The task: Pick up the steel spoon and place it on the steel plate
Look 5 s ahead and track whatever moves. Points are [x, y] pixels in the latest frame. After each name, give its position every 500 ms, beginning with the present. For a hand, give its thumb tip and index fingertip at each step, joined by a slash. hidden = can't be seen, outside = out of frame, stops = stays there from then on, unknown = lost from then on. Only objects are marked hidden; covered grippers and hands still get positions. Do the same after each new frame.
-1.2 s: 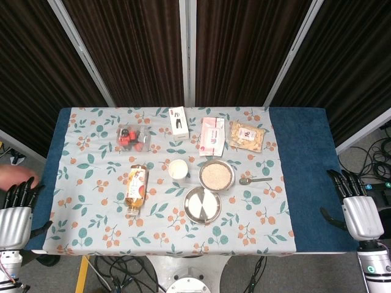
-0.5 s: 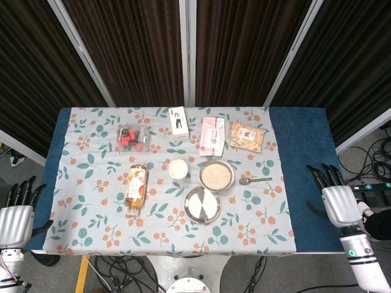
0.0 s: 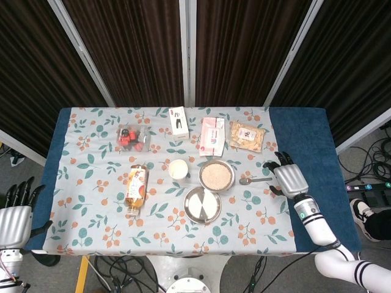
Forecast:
steel spoon: [254, 180] [254, 180] [254, 180] [254, 180] [254, 180] [257, 179] [246, 176] [231, 173] [226, 171] [225, 172] [231, 171]
right robot hand: [270, 186]/[263, 166] [262, 185]/[259, 175] [259, 183]/[257, 177] [259, 182]/[257, 178] [259, 182]/[258, 178] [263, 181]/[261, 177] [251, 177]/[249, 173] [234, 173]/[231, 170] [228, 172]/[224, 169] [228, 172]/[224, 170] [236, 172]/[233, 168]

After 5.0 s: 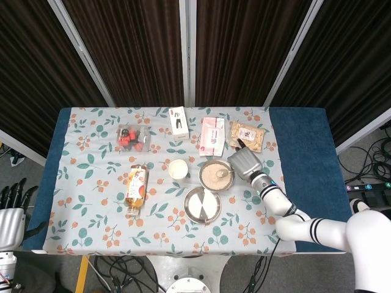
steel spoon: [231, 171] [222, 165] [194, 162] [186, 158] [182, 156] [180, 158] [183, 159] [196, 173] [207, 199] [203, 206] [203, 207]
left robot hand: [45, 222]/[38, 186] [45, 221]/[37, 186] [43, 223]/[34, 187] [41, 225]/[32, 189] [41, 225]/[32, 189] [40, 226]/[31, 190] [40, 226]/[30, 190] [42, 224]/[32, 189] [42, 224]/[33, 189] [42, 225]/[32, 190] [45, 223]/[36, 188]
right robot hand: [236, 172]/[233, 168] [229, 165]/[224, 161] [200, 161]/[196, 157] [189, 157]/[185, 155] [187, 155]/[182, 151] [184, 157]/[180, 152] [188, 158]/[184, 152] [199, 170]/[193, 164] [207, 193]/[200, 189] [209, 198]/[201, 193] [248, 194]/[241, 175]

